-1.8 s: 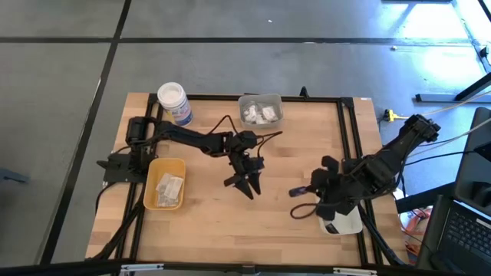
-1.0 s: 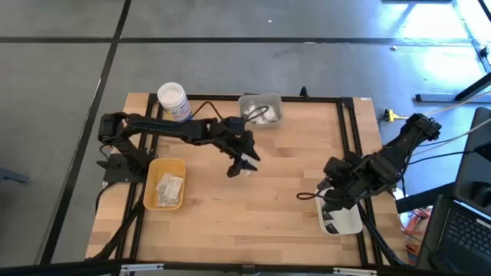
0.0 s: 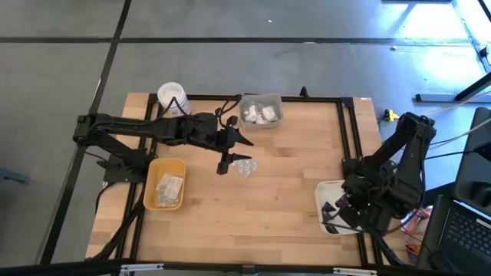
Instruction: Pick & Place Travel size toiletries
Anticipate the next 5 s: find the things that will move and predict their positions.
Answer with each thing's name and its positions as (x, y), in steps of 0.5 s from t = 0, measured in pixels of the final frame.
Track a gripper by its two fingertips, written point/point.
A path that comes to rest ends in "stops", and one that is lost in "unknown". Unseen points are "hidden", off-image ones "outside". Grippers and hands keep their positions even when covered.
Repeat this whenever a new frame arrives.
small black sachet: (343, 202) (346, 212) (343, 217) (338, 221) (337, 222) (337, 223) (338, 224) (339, 225) (340, 225) hidden (340, 225)
robot's left gripper: (253, 145)/(251, 157) (253, 145)/(251, 157) (253, 149)/(251, 161) (253, 150)/(250, 162) (253, 150)/(250, 162) (253, 150)/(250, 162) (253, 150)/(250, 162) (253, 150)/(250, 162) (252, 150)/(250, 161) (248, 143)/(248, 154) (242, 144)/(243, 154)
robot's right gripper: (348, 199)/(348, 199) (353, 210)/(353, 210) (350, 213)/(350, 213) (343, 219)/(343, 219) (343, 222)/(343, 222) (343, 223)/(344, 222) (344, 225)/(347, 221) (343, 222)/(345, 219) (332, 201)/(333, 199) (312, 175)/(315, 171) (301, 157)/(303, 152)

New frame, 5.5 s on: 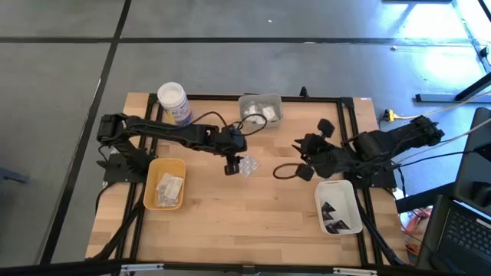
clear plastic packet: (246, 166) (246, 166) (246, 166) (249, 171) (253, 180) (254, 184) stops
robot's left gripper: (242, 148)/(243, 157) (242, 151)/(244, 160) (240, 145)/(242, 153) (239, 149)/(242, 157) (247, 164)/(249, 172) (249, 167)/(251, 175) stops
robot's right gripper: (293, 145)/(296, 141) (279, 149)/(281, 142) (276, 149)/(278, 144) (275, 151)/(276, 144) (275, 160)/(276, 155) (273, 182)/(273, 178) (273, 191)/(273, 187) (271, 194)/(271, 190) (270, 198)/(269, 193) (269, 193)/(268, 186) (267, 188)/(265, 180)

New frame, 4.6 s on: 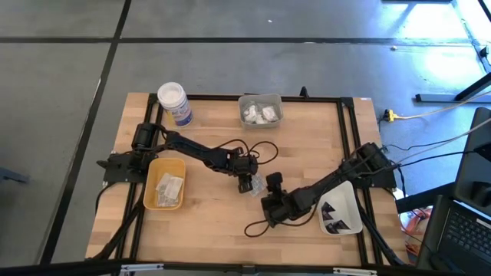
robot's right gripper: (269, 192)/(267, 185) (267, 187)/(265, 180) (266, 186)/(265, 181) (265, 191)/(264, 186) (265, 190)/(265, 190) (268, 195)/(268, 195) (268, 198)/(266, 192) (265, 193)/(262, 184) (262, 190)/(261, 184) (269, 195)/(268, 191) (271, 198)/(271, 197)

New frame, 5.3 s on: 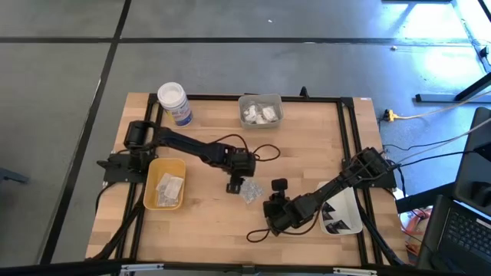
robot's left gripper: (247, 172)/(246, 180) (233, 176)/(229, 183) (240, 182)/(236, 189) (241, 185)/(238, 192) (242, 189)/(242, 189) stops
robot's right gripper: (271, 198)/(271, 197) (270, 199)/(270, 196) (270, 199)/(270, 196) (270, 199)/(270, 196) (270, 199)/(270, 196) (267, 201)/(267, 197) (275, 195)/(276, 189) (273, 197)/(273, 191) (273, 194)/(274, 188) (272, 194)/(273, 187) (274, 192)/(276, 185)

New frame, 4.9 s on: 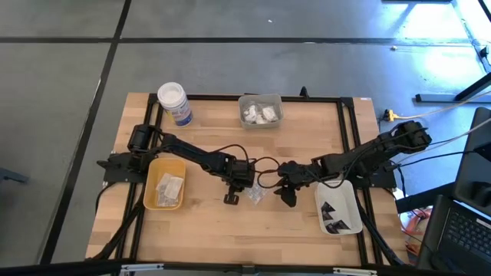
clear plastic packet: (256, 192) (258, 192) (259, 190) (259, 190) (260, 191) (261, 191) (261, 191) (262, 192) (262, 196) (264, 194) (266, 194)
robot's left gripper: (244, 189)/(244, 189) (245, 189)/(245, 189) (247, 189)/(247, 189) (247, 190)/(247, 190) (249, 190)/(249, 190) (250, 189)/(250, 189) (250, 189)/(250, 189) (250, 189)/(250, 189) (249, 189)/(248, 194) (249, 192)/(248, 200) (258, 197)/(256, 204)

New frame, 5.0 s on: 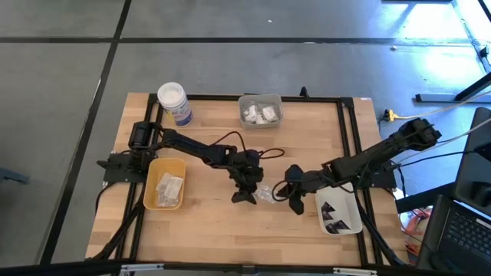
clear plastic packet: (266, 194) (266, 194) (266, 195) (255, 186) (227, 174) (189, 171) (175, 179) (170, 184) hidden hidden hidden
robot's left gripper: (258, 197)/(256, 204) (261, 196)/(259, 201) (260, 199)/(260, 199) (251, 193)/(251, 193) (224, 179)/(224, 179) (183, 176)/(183, 176) (162, 178)/(162, 179) (151, 180)/(151, 180) (158, 186)/(157, 186) (150, 192)/(150, 200) (169, 192)/(169, 202)

